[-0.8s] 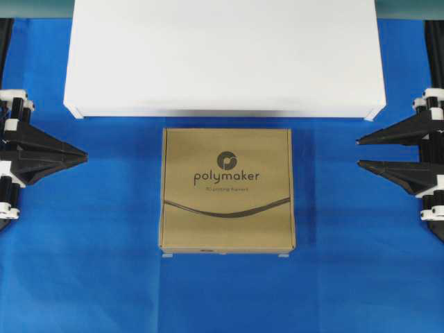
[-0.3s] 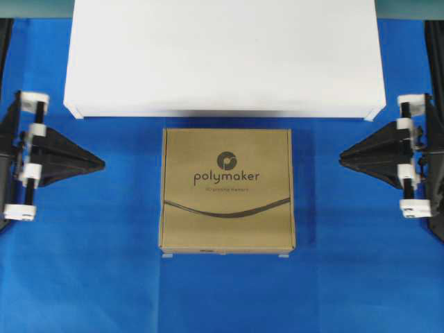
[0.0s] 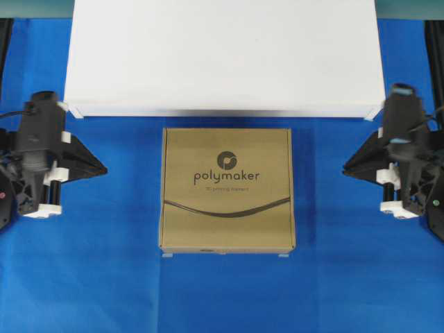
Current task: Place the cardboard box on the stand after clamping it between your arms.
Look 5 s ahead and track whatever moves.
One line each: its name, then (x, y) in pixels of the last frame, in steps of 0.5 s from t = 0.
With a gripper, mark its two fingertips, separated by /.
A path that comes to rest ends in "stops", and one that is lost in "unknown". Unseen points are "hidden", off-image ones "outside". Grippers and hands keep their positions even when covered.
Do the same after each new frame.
brown cardboard box: (227, 191) (227, 191) (227, 191) (227, 191) (227, 191) (227, 191) (227, 187) (230, 171) (232, 163) (232, 137) (232, 105)
robot's left gripper: (110, 167)/(109, 172) (107, 170)/(107, 175) (118, 154)/(114, 201) (140, 162)/(136, 207) (165, 163)/(162, 207) (175, 164)/(172, 208) (177, 159)/(175, 204) (174, 139)/(172, 188) (176, 126)/(173, 178) (175, 108)/(174, 158) (179, 68)/(180, 117)
robot's right gripper: (340, 167)/(340, 166) (355, 180)/(356, 175) (358, 205)/(363, 161) (331, 204)/(336, 162) (289, 202)/(294, 161) (280, 204)/(284, 163) (280, 203)/(284, 162) (291, 188)/(295, 141) (298, 182)/(301, 134) (297, 161)/(300, 114) (294, 124)/(297, 79)

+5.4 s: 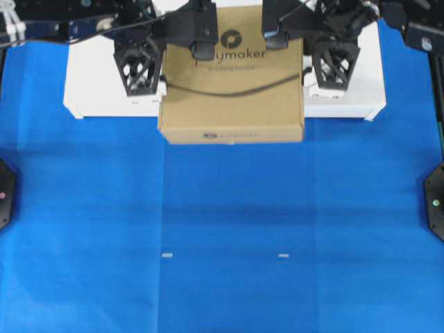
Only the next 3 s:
brown cardboard box: (232, 77) (232, 52) (233, 43) (232, 42) (231, 45) (233, 47) (233, 49)
robot's left gripper: (179, 46)/(181, 92) (185, 1)/(192, 47) outside/(191, 39) outside/(191, 42) (178, 3)/(187, 47) (172, 3)/(179, 47) outside/(161, 40)
robot's right gripper: (290, 93)/(293, 48) (291, 64)/(296, 23) (285, 53)/(288, 13) (286, 57)/(288, 18) (284, 57)/(287, 18) (292, 61)/(296, 23) (312, 51)/(319, 13)

